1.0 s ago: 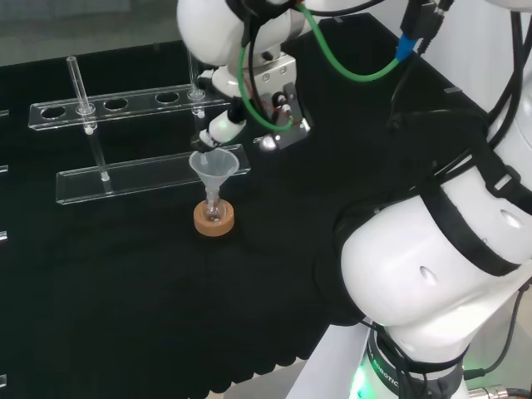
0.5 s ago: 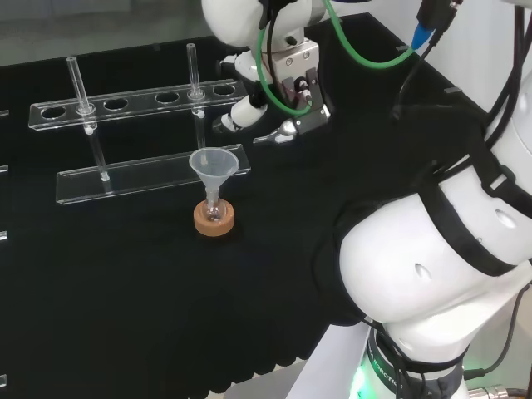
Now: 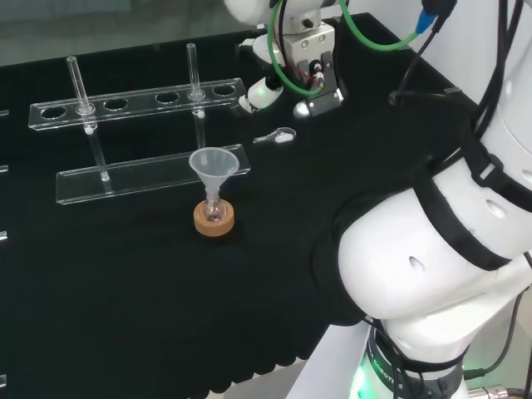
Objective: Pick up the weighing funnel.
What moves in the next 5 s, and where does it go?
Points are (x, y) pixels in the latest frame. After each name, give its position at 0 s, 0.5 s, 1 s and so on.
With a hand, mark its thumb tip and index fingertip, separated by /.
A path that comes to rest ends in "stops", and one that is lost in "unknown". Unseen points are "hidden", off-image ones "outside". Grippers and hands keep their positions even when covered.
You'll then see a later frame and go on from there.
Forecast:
robot hand: (236, 109)/(241, 51) (256, 97)/(262, 44) (269, 96)/(274, 49) (274, 115)/(276, 73) (278, 132)/(280, 91) (281, 138)/(280, 100) (280, 142)/(277, 108) (279, 144)/(276, 114) (279, 145)/(276, 117) (283, 145)/(281, 121) (286, 145)/(283, 121)

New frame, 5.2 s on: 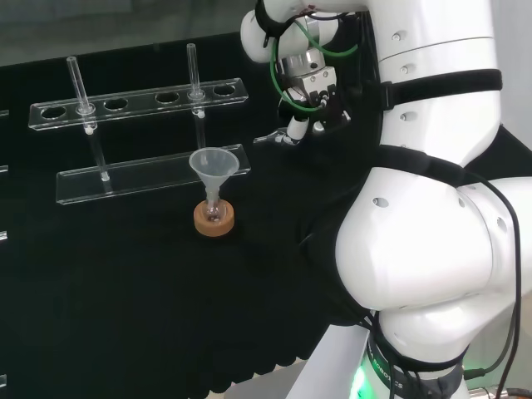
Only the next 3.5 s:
small glass weighing funnel: (277, 136) (277, 136) (277, 137) (277, 138) (277, 139) (277, 139) (282, 131) (289, 122)
robot hand: (287, 145)/(283, 121) (281, 146)/(278, 124) (281, 147)/(279, 126) (282, 148)/(280, 128) (282, 149)/(281, 130) (282, 150)/(280, 130) (287, 142)/(285, 123) (294, 132)/(292, 113)

